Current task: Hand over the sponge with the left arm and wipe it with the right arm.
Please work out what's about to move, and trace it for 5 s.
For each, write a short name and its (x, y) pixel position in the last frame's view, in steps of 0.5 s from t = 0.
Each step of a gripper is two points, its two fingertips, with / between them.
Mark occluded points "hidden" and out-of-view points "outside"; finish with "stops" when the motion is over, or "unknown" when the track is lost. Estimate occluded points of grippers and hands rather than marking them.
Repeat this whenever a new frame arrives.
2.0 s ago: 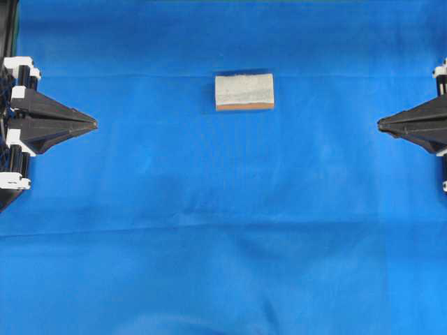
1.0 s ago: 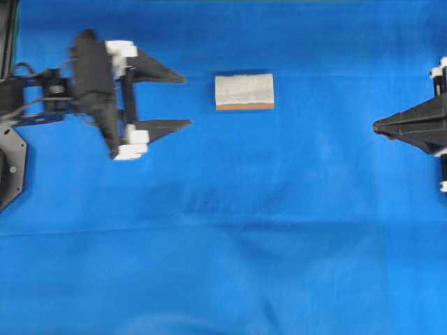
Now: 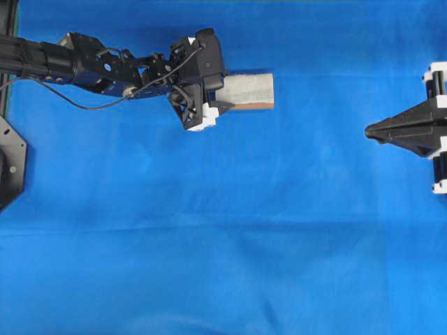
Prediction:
grey and orange sponge: (244, 91) (245, 94) (246, 99) (245, 130) (245, 161) (244, 174) (241, 172) (238, 172) (239, 169) (248, 167) (249, 170)
robot's left gripper: (225, 65)/(234, 107) (226, 79)/(230, 98) (231, 88)/(234, 106) (231, 149)/(232, 169) (230, 157)/(230, 177) (229, 158)/(230, 178) (228, 160)/(228, 177) (228, 160)/(228, 176) (224, 144)/(224, 193) (165, 143)/(158, 195) (140, 138)/(131, 192)
robot's right gripper: (372, 141)/(371, 126) (372, 142)/(371, 126) (372, 141)/(371, 126) (371, 142)/(369, 126) (344, 145)/(342, 128) (282, 191)/(276, 134) (248, 198)/(245, 146) (243, 196)/(241, 147) (250, 180)/(249, 158) (260, 180)/(259, 157) (260, 182)/(259, 160)

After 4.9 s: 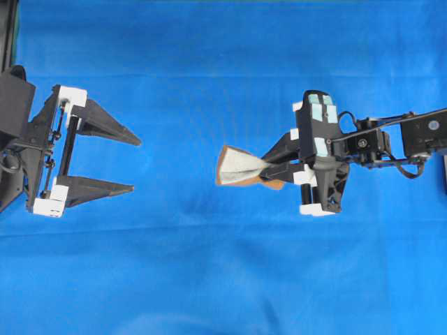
grey and orange sponge: (249, 168) (249, 177) (247, 168) (252, 121) (249, 150) (247, 164) (250, 127) (252, 117) (244, 183) (247, 193) (248, 148)
robot's right gripper: (261, 181)/(260, 159) (256, 189)/(255, 169) (256, 174)/(257, 155) (264, 111)/(268, 94) (256, 165)/(257, 147) (257, 219)/(256, 200) (256, 147)/(258, 129) (260, 120)/(264, 103) (255, 205)/(254, 185) (257, 199)/(257, 180) (256, 154)/(258, 136)

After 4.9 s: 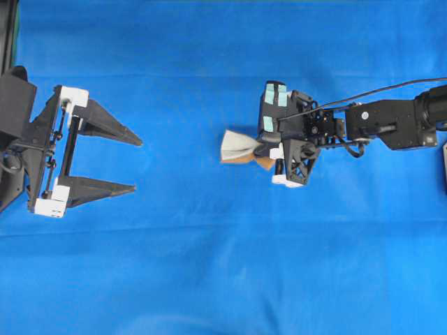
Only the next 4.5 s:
robot's left gripper: (141, 138)/(132, 192) (141, 138)/(132, 192) (141, 138)/(132, 192) (141, 138)/(132, 192) (141, 138)/(132, 192) (141, 138)/(132, 192) (130, 134)/(120, 190) (89, 125)/(77, 183) (51, 128)/(37, 182) (58, 137)/(46, 187)
robot's right gripper: (256, 154)/(258, 136) (255, 154)/(256, 136) (254, 170)/(256, 128) (253, 167)/(256, 123) (266, 167)/(266, 116) (283, 166)/(282, 111) (307, 162)/(306, 104) (377, 150)/(376, 87) (414, 158)/(413, 101) (410, 166)/(406, 112)

